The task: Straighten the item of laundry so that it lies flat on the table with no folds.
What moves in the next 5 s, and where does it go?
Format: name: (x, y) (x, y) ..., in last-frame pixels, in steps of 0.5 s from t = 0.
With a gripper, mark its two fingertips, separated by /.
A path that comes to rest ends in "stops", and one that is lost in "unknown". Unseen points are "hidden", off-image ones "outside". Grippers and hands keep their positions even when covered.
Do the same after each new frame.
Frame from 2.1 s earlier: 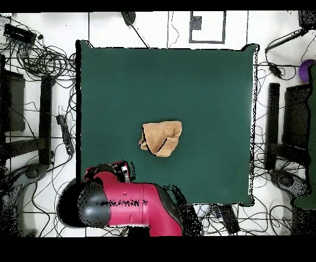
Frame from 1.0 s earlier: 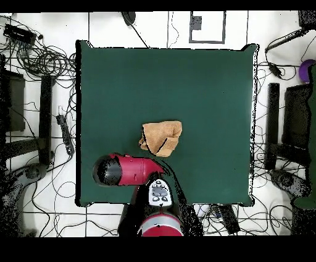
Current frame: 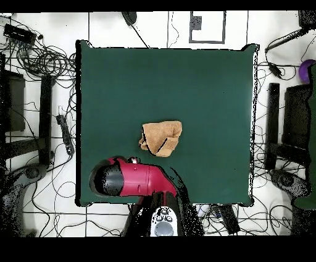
robot gripper: (117, 165)/(132, 166) (127, 158)/(142, 160) (147, 156)/(162, 159) (154, 157)/(168, 163) (154, 160)/(167, 167) (149, 163)/(163, 169) (151, 156)/(164, 163) (157, 155)/(169, 161) (157, 153)/(169, 160) (145, 157)/(158, 162) (131, 159)/(146, 165)

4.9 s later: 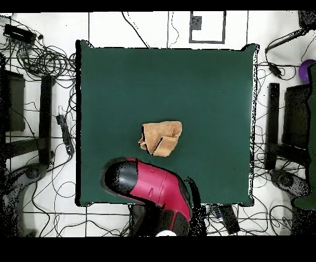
robot gripper: (130, 162)/(145, 168) (135, 149)/(151, 154) (153, 139)/(168, 145) (153, 135)/(166, 142) (147, 135)/(160, 142) (145, 137)/(158, 144) (145, 141)/(157, 148) (139, 150)/(152, 156) (133, 147)/(146, 153) (135, 143)/(149, 150) (144, 141)/(158, 148)

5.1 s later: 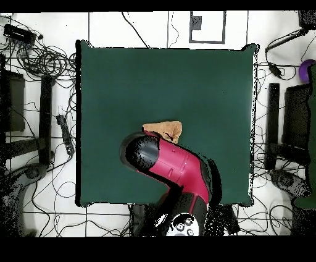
tan towel: (161, 137) (161, 137) (161, 137) (161, 137) (161, 137) (161, 137) (160, 138) (160, 140) (156, 147) (153, 160) (158, 166)
robot gripper: (146, 141)/(160, 148) (155, 143)/(169, 150) (151, 146)/(165, 153) (154, 144)/(167, 151) (158, 141)/(170, 149) (154, 143)/(165, 150) (153, 150)/(158, 153) (152, 154)/(155, 156) (146, 166)/(149, 168) (145, 185)/(148, 187) (145, 193)/(150, 196)

